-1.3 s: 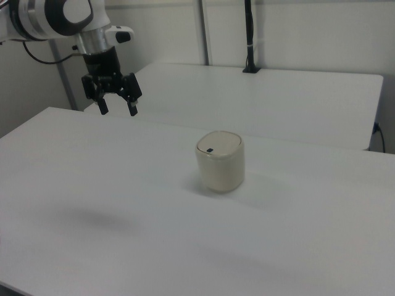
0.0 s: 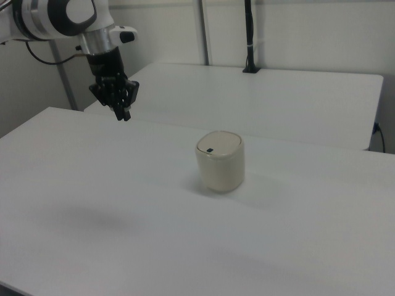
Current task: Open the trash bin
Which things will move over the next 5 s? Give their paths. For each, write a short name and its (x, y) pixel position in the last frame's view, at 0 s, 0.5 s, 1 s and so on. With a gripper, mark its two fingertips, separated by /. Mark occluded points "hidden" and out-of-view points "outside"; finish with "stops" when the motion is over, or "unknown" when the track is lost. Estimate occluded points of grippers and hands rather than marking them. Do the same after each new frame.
cream trash bin lid: (219, 143) (219, 143) (219, 143) (219, 143) (219, 143) (219, 143) (220, 141) (221, 139) (223, 136) (224, 131) (226, 126)
gripper: (128, 120)/(121, 120) (130, 117)/(129, 117) (149, 120)/(149, 120) (175, 134)/(174, 134) (199, 138)/(199, 138) (212, 143)/(212, 143) (213, 146)/(213, 146) (215, 147)/(214, 147) (215, 141)/(215, 141) (170, 118)/(170, 118) (132, 121)/(131, 121)

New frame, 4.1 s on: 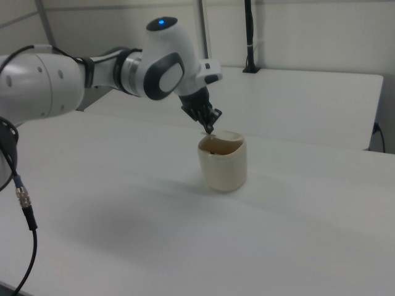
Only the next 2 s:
cream trash bin lid: (223, 136) (225, 130) (227, 124) stops
gripper: (211, 132)/(210, 132) (157, 117)/(157, 117) (128, 121)/(127, 121) (138, 120)/(121, 119) (143, 117)/(116, 116)

